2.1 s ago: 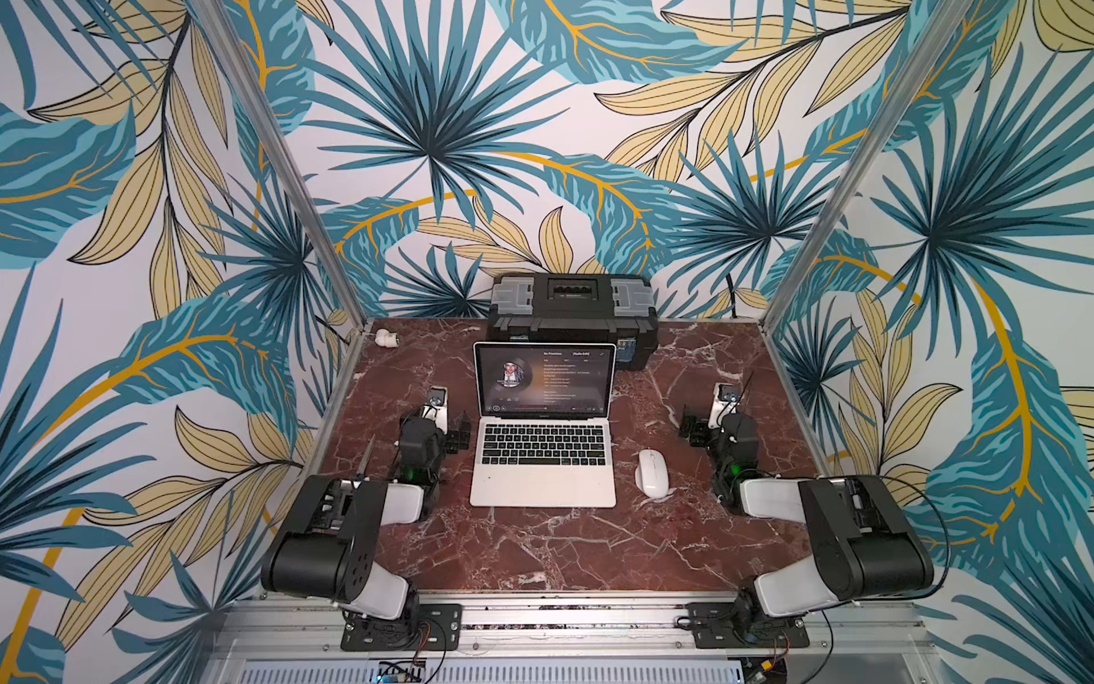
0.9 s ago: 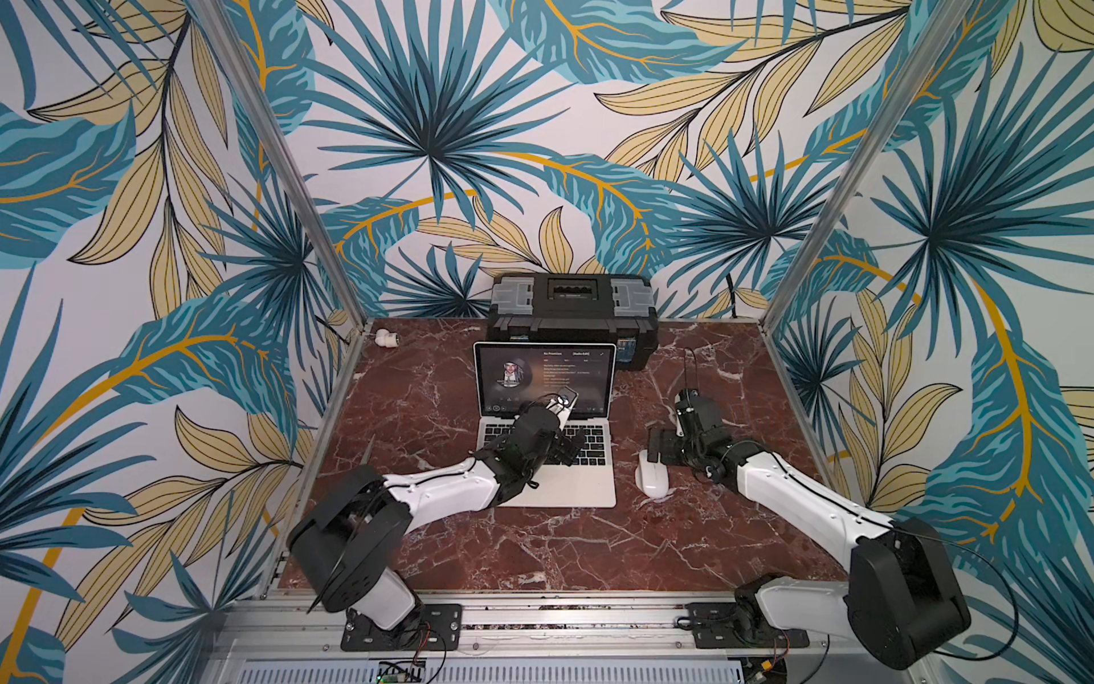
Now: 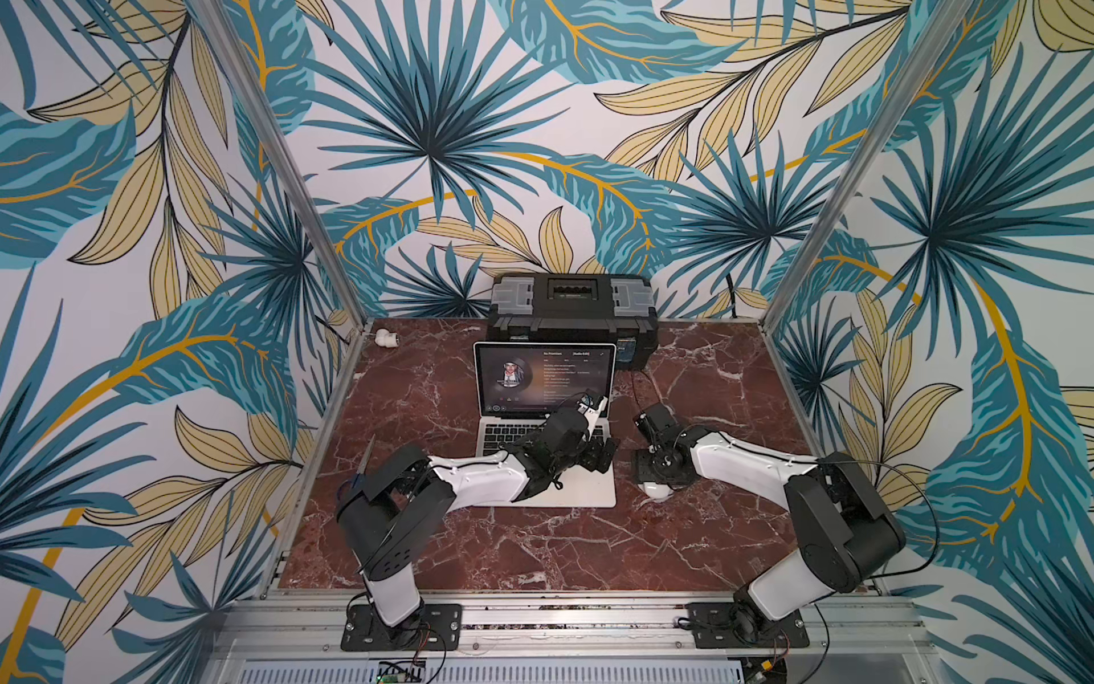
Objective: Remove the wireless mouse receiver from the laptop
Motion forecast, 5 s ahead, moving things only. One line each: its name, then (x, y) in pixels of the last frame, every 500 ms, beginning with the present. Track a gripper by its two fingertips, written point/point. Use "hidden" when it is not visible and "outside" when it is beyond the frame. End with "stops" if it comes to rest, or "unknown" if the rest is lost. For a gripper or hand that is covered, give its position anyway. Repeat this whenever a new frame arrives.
white wireless mouse: (653, 475) (648, 457) (612, 431) (607, 439) (605, 434) (598, 434) (598, 434) (597, 431) (583, 438) (562, 493) (554, 537)
left gripper: (590, 429)/(617, 445) (576, 429)/(597, 439) (600, 432)/(611, 453) (592, 434)/(602, 456) (580, 428)/(590, 447) (586, 426)/(597, 445) (579, 424)/(590, 445) (590, 431)/(593, 439) (581, 438)/(585, 445) (564, 488)/(566, 495) (557, 530)/(559, 537)
right gripper: (638, 469)/(668, 469) (634, 451)/(660, 453) (607, 425)/(619, 424) (602, 433)/(613, 433) (600, 425)/(608, 433) (591, 424)/(600, 434) (593, 424)/(600, 434) (591, 422)/(598, 431) (602, 395)/(614, 405) (624, 422)/(634, 420) (622, 443)/(631, 434)

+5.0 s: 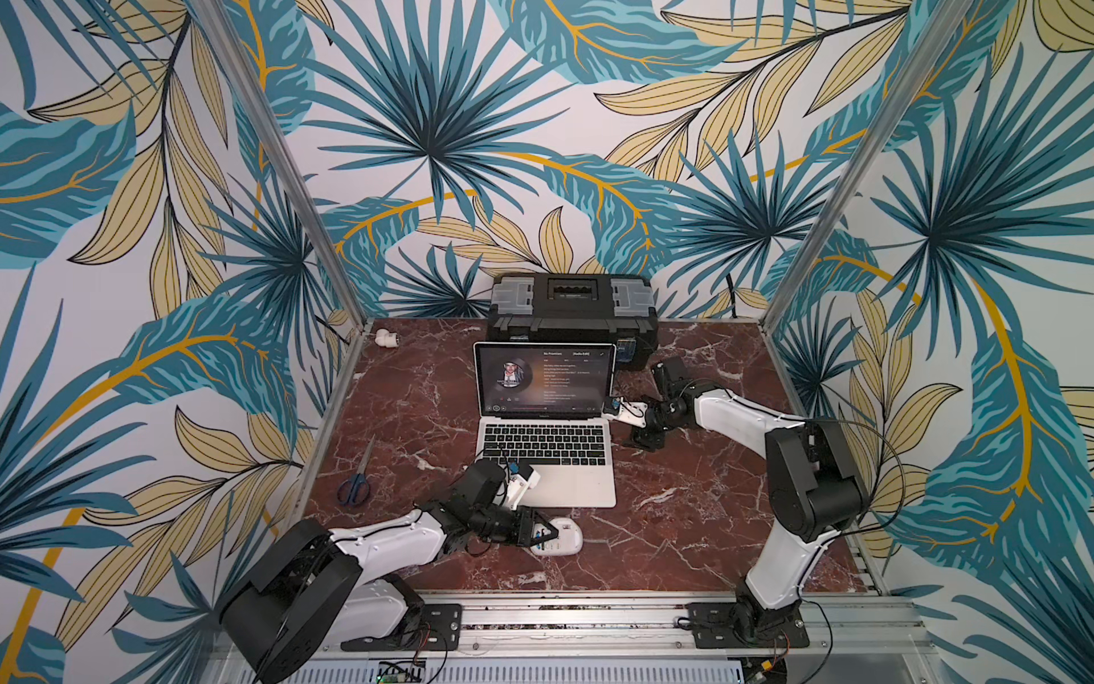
left gripper: (557, 530)/(559, 537) (563, 533)/(563, 540) (561, 532)/(562, 539) (559, 513)/(560, 520) (558, 488)/(558, 495) (556, 484)/(556, 489) (554, 477)/(556, 482) (564, 455)/(564, 460) (587, 441)/(587, 446) stops
right gripper: (622, 443)/(631, 434) (613, 445)/(617, 435) (612, 445)/(614, 434) (612, 444)/(614, 435) (612, 443)/(614, 436) (614, 443)/(614, 436) (624, 438)/(624, 433) (626, 433)/(626, 427) (605, 447)/(605, 442) (599, 444)/(599, 439) (595, 443)/(595, 438)

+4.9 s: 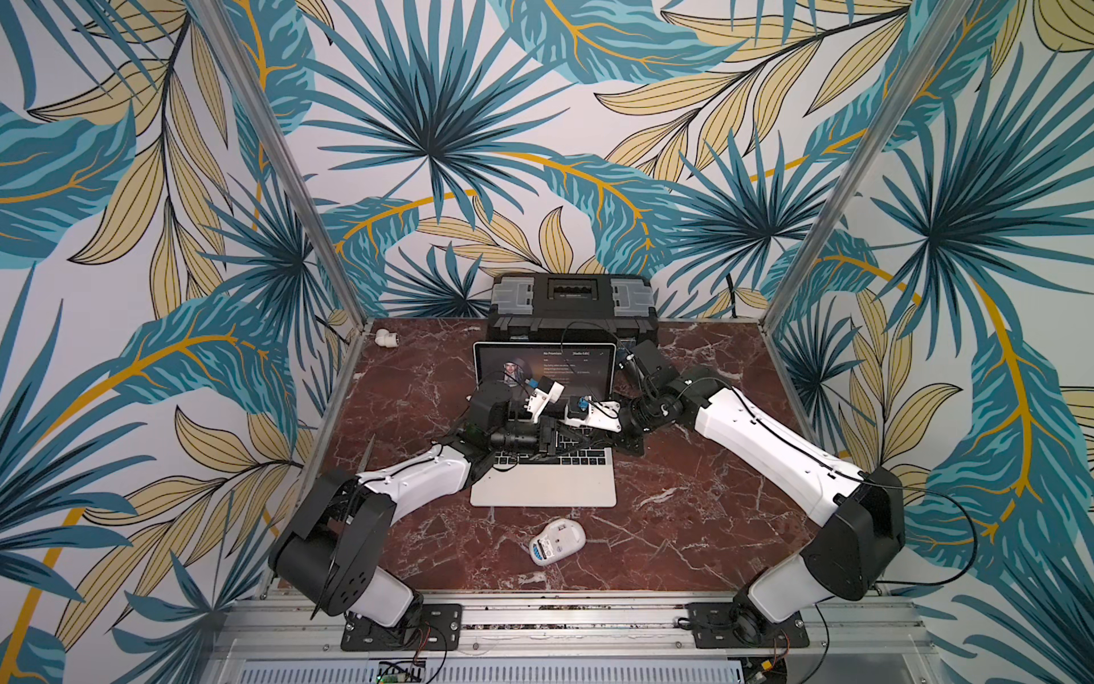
left gripper: (590, 434)/(590, 445) (590, 433)/(590, 446) (591, 432)/(591, 445) (591, 431)/(591, 443) (591, 432)/(591, 442) (591, 434)/(591, 440) (591, 434)/(591, 439) (591, 429)/(591, 434) (596, 412)/(596, 417) stops
right gripper: (595, 443)/(595, 438) (595, 443)/(595, 438) (595, 443)/(595, 438) (595, 443)/(595, 438) (595, 443)/(595, 437) (595, 443)/(595, 436) (595, 445)/(595, 433) (627, 411)/(634, 401) (620, 408)/(623, 399) (602, 420)/(604, 408) (595, 422)/(596, 411)

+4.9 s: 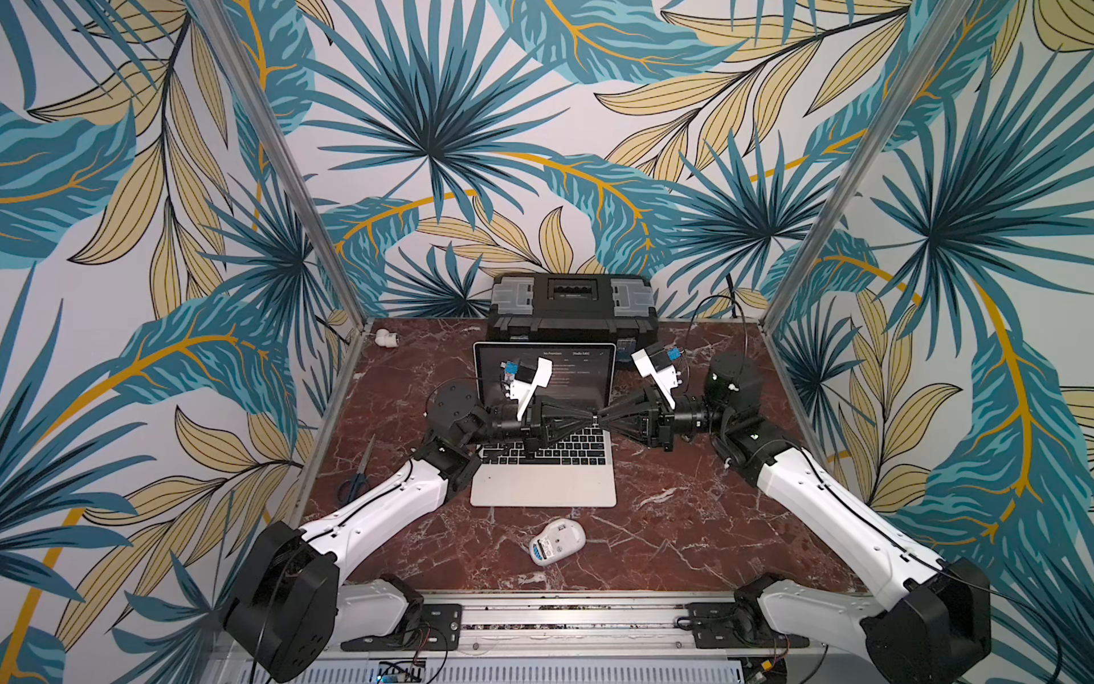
left gripper: (593, 414)/(593, 419) (593, 414)/(593, 419) (593, 414)/(593, 419) (591, 411)/(591, 423) (573, 431)/(573, 447) (529, 487)/(529, 494) (529, 517)/(529, 523) (533, 532)/(533, 537) stops
right gripper: (595, 422)/(597, 410) (595, 421)/(595, 414) (595, 421)/(595, 416) (595, 421)/(595, 416) (591, 446)/(591, 441) (580, 509)/(582, 504) (562, 514)/(564, 509) (557, 527)/(559, 522) stops

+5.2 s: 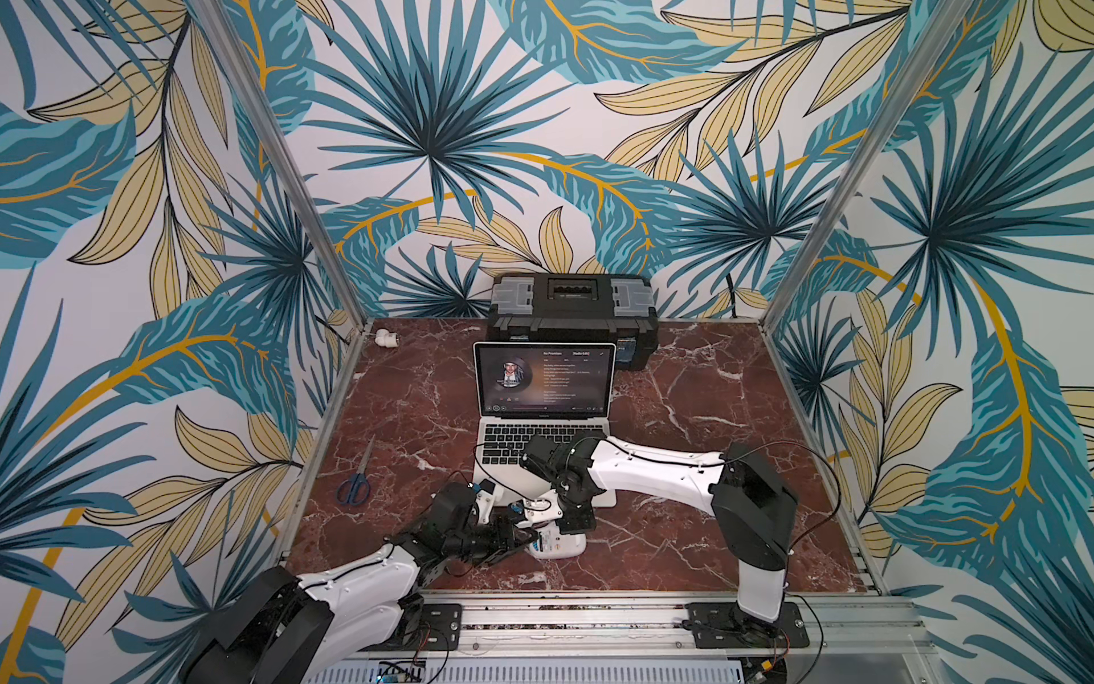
white wireless mouse: (557, 540) (565, 537) (572, 536) (574, 535) (577, 529) (582, 512) (592, 500) (622, 454) (624, 446) stops
left gripper: (537, 534)/(537, 539) (545, 527)/(545, 532) (559, 527)/(559, 534) (566, 523)/(566, 532) (568, 517)/(568, 524) (572, 503)/(572, 510) (582, 489)/(582, 496) (612, 444)/(611, 451) (617, 432)/(615, 439) stops
right gripper: (559, 532)/(561, 527) (565, 530)/(566, 525) (571, 530)/(573, 524) (575, 528)/(576, 523) (577, 522)/(578, 517) (578, 511)/(579, 506) (588, 492)/(590, 486) (637, 434)/(637, 422) (622, 428)/(627, 414) (627, 431)/(630, 412) (629, 435)/(631, 420)

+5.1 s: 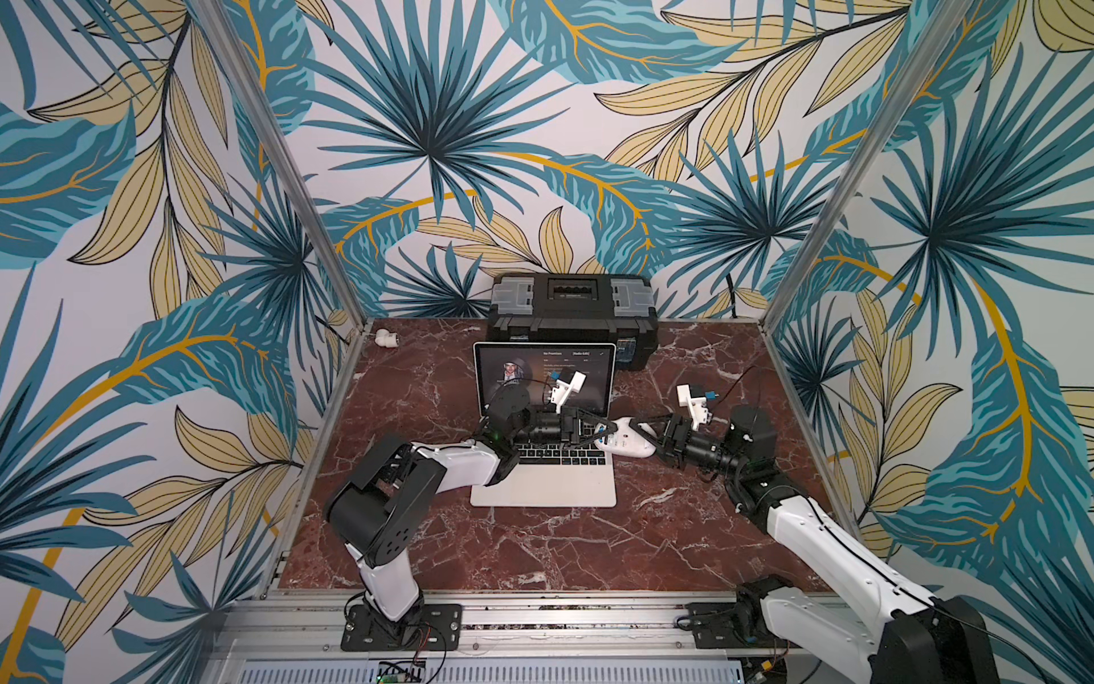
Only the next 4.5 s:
white wireless mouse: (624, 438) (624, 434) (624, 431) (624, 427) (639, 411) hidden hidden hidden (636, 469) (636, 469)
left gripper: (617, 426)/(615, 433) (615, 421)/(614, 428) (615, 419)/(614, 425) (615, 414)/(614, 421) (551, 383)/(555, 389) (464, 390)/(491, 391) (428, 411)/(470, 410) (423, 413)/(468, 413) (417, 418)/(464, 418) (416, 426)/(464, 426)
right gripper: (629, 436)/(631, 421) (629, 431)/(632, 417) (628, 426)/(631, 415) (627, 423)/(631, 414) (638, 407)/(647, 405) (632, 424)/(654, 417) (621, 454)/(649, 443) (618, 464)/(650, 461) (626, 462)/(661, 462) (666, 432)/(707, 429)

